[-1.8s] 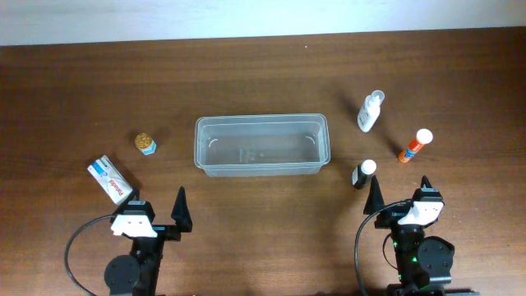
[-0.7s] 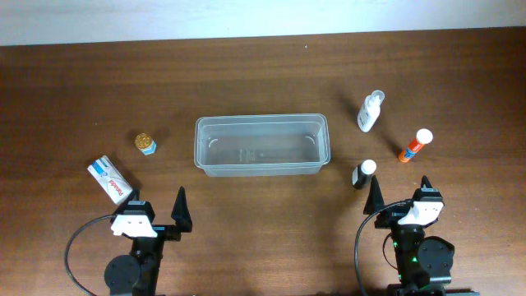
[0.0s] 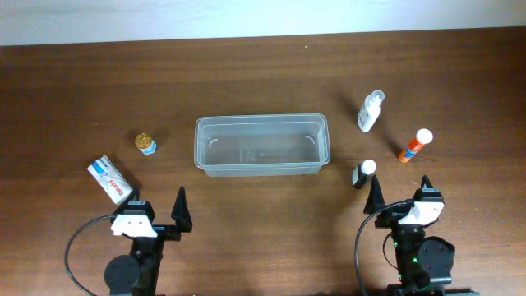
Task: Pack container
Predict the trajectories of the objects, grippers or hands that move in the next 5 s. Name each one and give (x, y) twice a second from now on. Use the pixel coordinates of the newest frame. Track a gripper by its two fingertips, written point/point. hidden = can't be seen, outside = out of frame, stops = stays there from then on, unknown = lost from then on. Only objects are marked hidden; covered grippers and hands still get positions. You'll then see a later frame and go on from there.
white spray bottle: (370, 112) (370, 112) (370, 112) (370, 112) (370, 112) (370, 112) (370, 112) (371, 112) (372, 112) (366, 93) (323, 95)
robot's right gripper: (376, 177)/(418, 178) (372, 176)/(416, 171) (384, 136)/(433, 135) (361, 85)/(403, 87) (363, 101)/(400, 106) (364, 100)/(398, 100) (355, 109)/(380, 107) (365, 108)/(373, 107) (366, 105)/(374, 105) (360, 87)/(369, 88) (317, 93)/(325, 92)

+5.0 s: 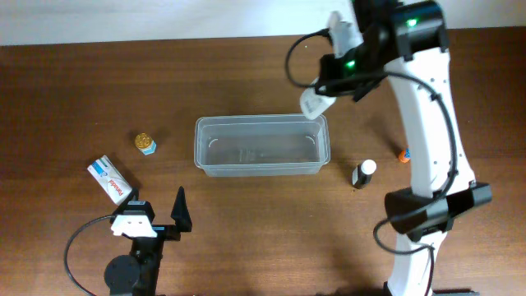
white spray bottle: (323, 95) (316, 112) (310, 127) (305, 131) (305, 135) stops
robot's right gripper: (317, 93)/(325, 92) (302, 123)/(311, 121) (303, 121)/(312, 121) (298, 123)/(307, 123) (297, 128)/(306, 128) (299, 133)/(308, 133) (299, 131)/(307, 131) (296, 131)/(311, 131) (298, 131)/(315, 131) (301, 117)/(326, 116) (306, 110)/(342, 108)

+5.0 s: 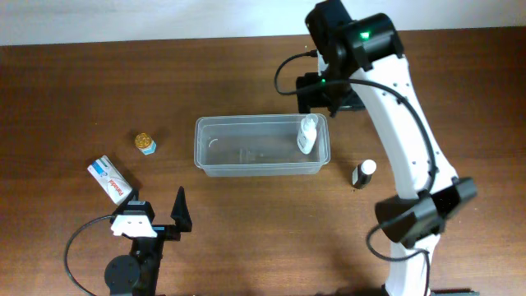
robot's right gripper: (306, 110)/(342, 108) (345, 140)/(383, 142) (345, 158)/(379, 162) (349, 166)/(376, 171) (355, 167)/(369, 170) (355, 173)/(368, 175) (359, 173)/(364, 173) (366, 161)/(371, 161) (326, 123)/(331, 123) (292, 123)/(298, 122) (285, 132)/(290, 130)

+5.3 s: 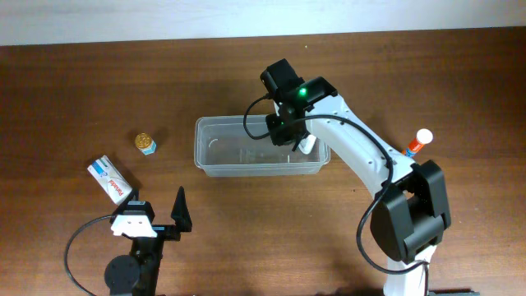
dark bottle with white cap: (287, 136) (293, 135) stops
robot's right gripper: (284, 135)/(289, 133) (292, 132)/(297, 131) (295, 132)/(300, 131) (295, 134)/(300, 134) (294, 135)/(299, 134) (290, 138)/(297, 138) (297, 133)/(304, 134) (296, 133)/(303, 133) (294, 135)/(302, 135) (292, 134)/(302, 134) (295, 123)/(306, 123)

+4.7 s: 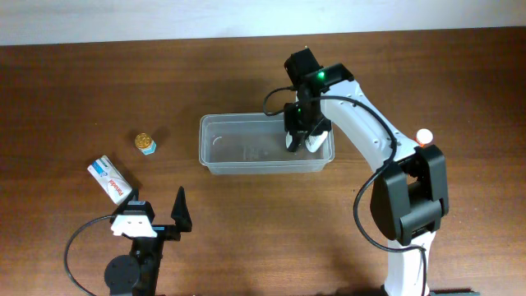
robot's right gripper: (294, 132)/(304, 132) (297, 124)/(307, 124) (293, 118)/(305, 117) (296, 116)/(307, 115) (330, 91)/(349, 91) (410, 102)/(428, 109) (423, 112)/(442, 118) (412, 126)/(430, 132) (411, 132)/(430, 137) (409, 142)/(425, 147) (413, 143)/(420, 144)

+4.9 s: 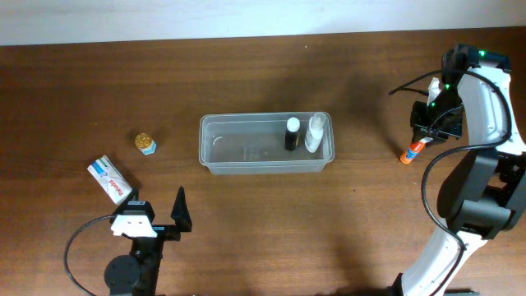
orange tube with white cap: (417, 146) (399, 131) (381, 115) (343, 116) (321, 128) (315, 141) (316, 148) (317, 151) (316, 154) stops
robot's right gripper: (413, 143)/(420, 144) (407, 140)/(413, 141) (375, 116)/(382, 116) (339, 116)/(346, 115) (317, 134)/(324, 133) (313, 143)/(319, 142) (314, 151)/(322, 150) (315, 155)/(323, 154) (312, 156)/(320, 154) (310, 151)/(322, 149) (312, 119)/(336, 116)

